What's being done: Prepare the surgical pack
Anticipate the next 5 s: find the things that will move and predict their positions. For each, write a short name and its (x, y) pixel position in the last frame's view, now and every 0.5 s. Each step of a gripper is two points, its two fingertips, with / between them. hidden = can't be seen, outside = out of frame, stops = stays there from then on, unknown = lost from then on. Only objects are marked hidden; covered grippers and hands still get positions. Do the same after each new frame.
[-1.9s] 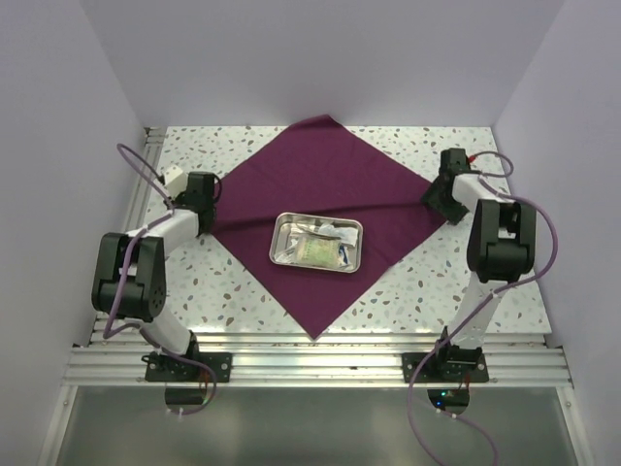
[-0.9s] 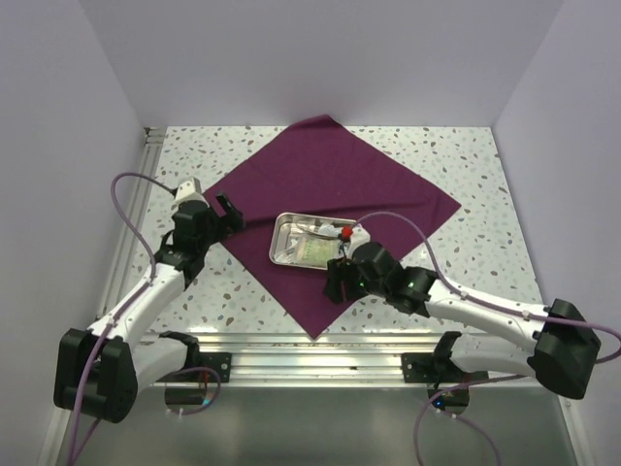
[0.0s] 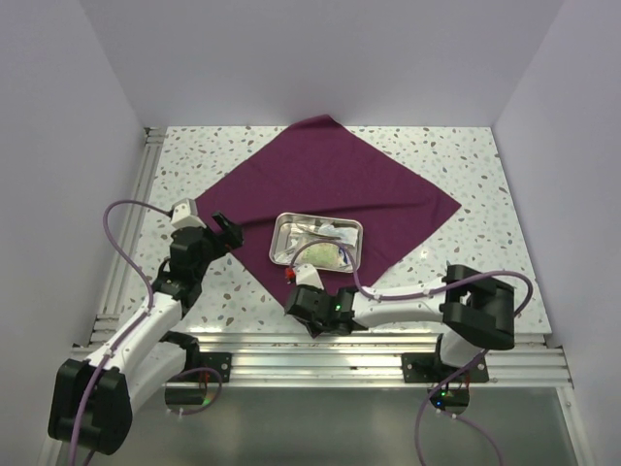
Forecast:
metal tray of surgical supplies: (316, 243) (319, 249) (321, 256) (323, 259) (321, 249) (321, 243) (321, 240) stops
robot's left gripper: (213, 238)/(240, 226) (215, 238)/(241, 226) (220, 245)/(247, 234) (228, 246)/(255, 237) (230, 246)/(257, 237) (246, 244)/(273, 239) (264, 234)/(290, 231) (277, 227)/(295, 223) (276, 225)/(296, 221) (252, 226)/(277, 222) (248, 233)/(273, 230)
robot's right gripper: (311, 322)/(317, 318) (327, 337)/(327, 337) (329, 346)/(342, 337) (330, 302)/(344, 296) (326, 283)/(339, 279) (312, 282)/(325, 278) (302, 279)/(314, 275) (294, 277)/(307, 272) (296, 276)/(310, 271) (320, 333)/(333, 321) (332, 362)/(343, 349)

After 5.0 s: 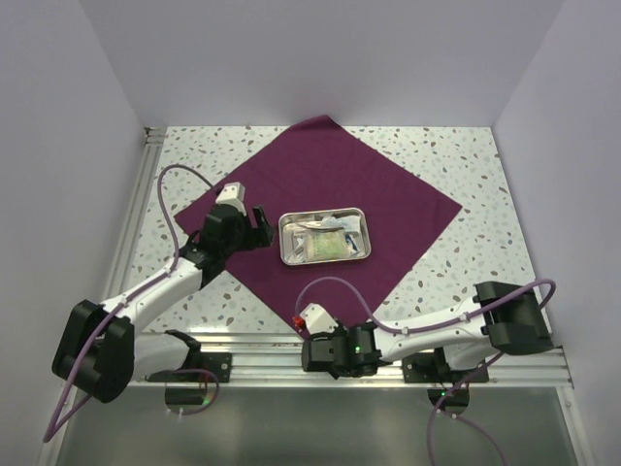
purple cloth: (321, 227) (321, 227) (321, 226) (321, 222) (320, 218) (320, 217) (320, 217) (320, 217) (320, 215) stops
robot's left gripper: (248, 233)/(273, 230) (249, 235)/(274, 233) (249, 236)/(274, 234) (271, 239)/(292, 241) (293, 247)/(307, 255) (310, 249)/(310, 250) (312, 251)/(312, 251) (312, 251)/(312, 251) (308, 244)/(311, 246) (276, 221)/(295, 220) (279, 228)/(282, 228)
robot's right gripper: (332, 362)/(344, 349) (326, 361)/(336, 350) (331, 347)/(331, 347) (324, 288)/(324, 288) (324, 251)/(324, 251) (318, 246)/(318, 246) (311, 246)/(327, 235) (313, 246)/(323, 239) (318, 236)/(318, 236) (318, 215)/(318, 215) (319, 210)/(319, 210)

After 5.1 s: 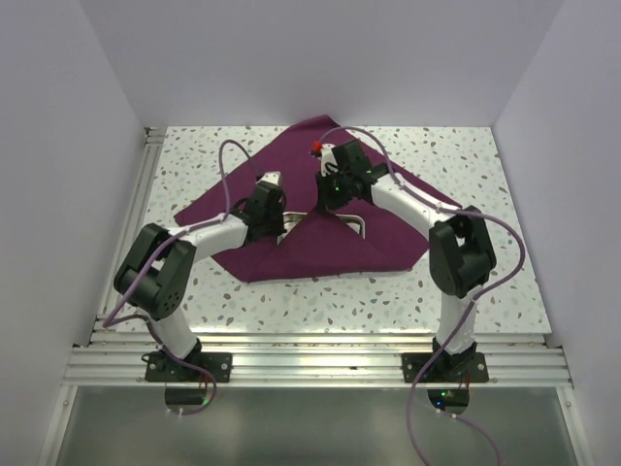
robot's left gripper: (280, 226)/(281, 226) (281, 225)/(282, 225) (282, 225)/(283, 225) (280, 225)/(283, 225) (262, 214)/(277, 213) (225, 213)/(239, 209) (182, 208)/(196, 199) (177, 227)/(191, 216) (177, 228)/(189, 220) (177, 221)/(180, 219) (183, 218)/(183, 218)

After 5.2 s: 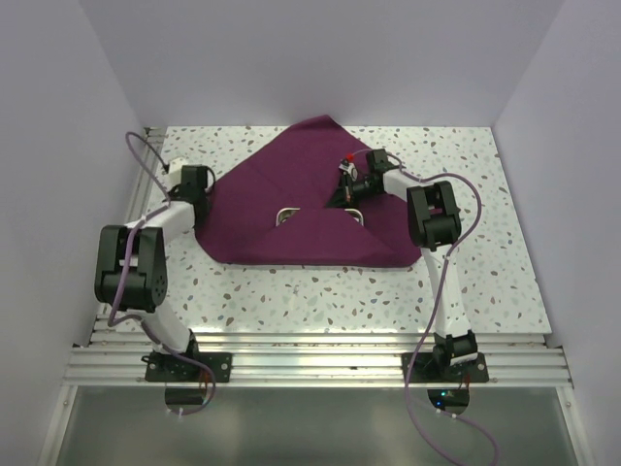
purple cloth: (320, 204) (331, 203) (338, 203) (343, 203) stops
robot's left gripper: (191, 210)/(191, 210) (227, 184)/(227, 184) (286, 183)/(286, 183) (327, 183)/(327, 183) (349, 187)/(349, 187) (358, 194)/(358, 194) (362, 202)/(370, 203) (357, 194)/(379, 198) (244, 219)/(263, 215) (254, 227)/(271, 222) (260, 228)/(275, 224)

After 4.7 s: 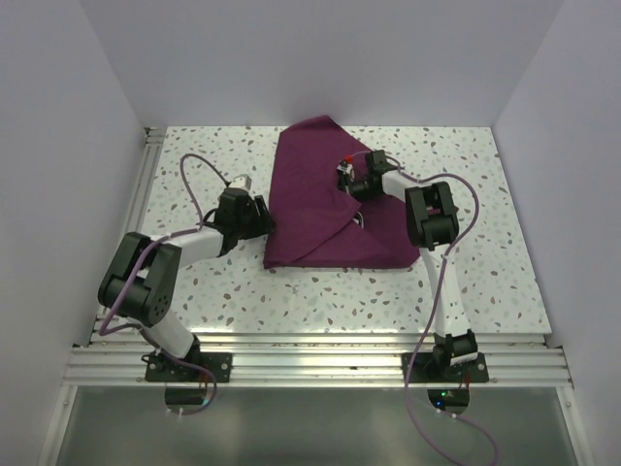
metal tray of surgical supplies: (320, 235) (321, 235) (321, 235) (317, 236) (312, 236) (311, 236) (311, 236) (311, 236) (311, 237) stops
robot's left gripper: (259, 228)/(275, 224) (260, 228)/(275, 224) (266, 224)/(278, 222) (270, 222)/(273, 221) (266, 223)/(269, 223) (263, 224)/(268, 223) (264, 223)/(271, 222) (275, 227)/(282, 226) (274, 225)/(282, 225) (256, 221)/(268, 220) (255, 222)/(267, 220)
robot's right gripper: (321, 212)/(321, 212) (321, 212)/(321, 212) (321, 212)/(321, 212) (321, 212)/(321, 212) (329, 197)/(333, 204) (349, 187)/(355, 196) (346, 211)/(354, 218) (349, 213)/(350, 215) (351, 214)/(351, 214) (351, 215)/(351, 215) (345, 218)/(346, 218)

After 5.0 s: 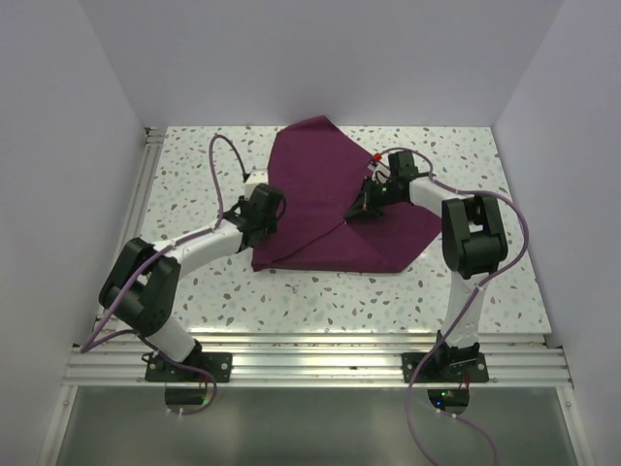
purple cloth: (338, 206) (338, 206) (337, 206) (337, 206) (337, 206) (337, 206) (335, 206) (332, 205) (314, 198) (308, 198) (306, 197)
robot's right gripper: (345, 218)/(345, 218) (345, 218)/(345, 218) (377, 209)/(384, 214) (442, 211)/(450, 217) (444, 212)/(456, 221) (445, 213)/(446, 214) (451, 199)/(451, 199) (423, 197)/(423, 197) (323, 151)/(323, 151) (269, 179)/(269, 179) (263, 175)/(263, 175)

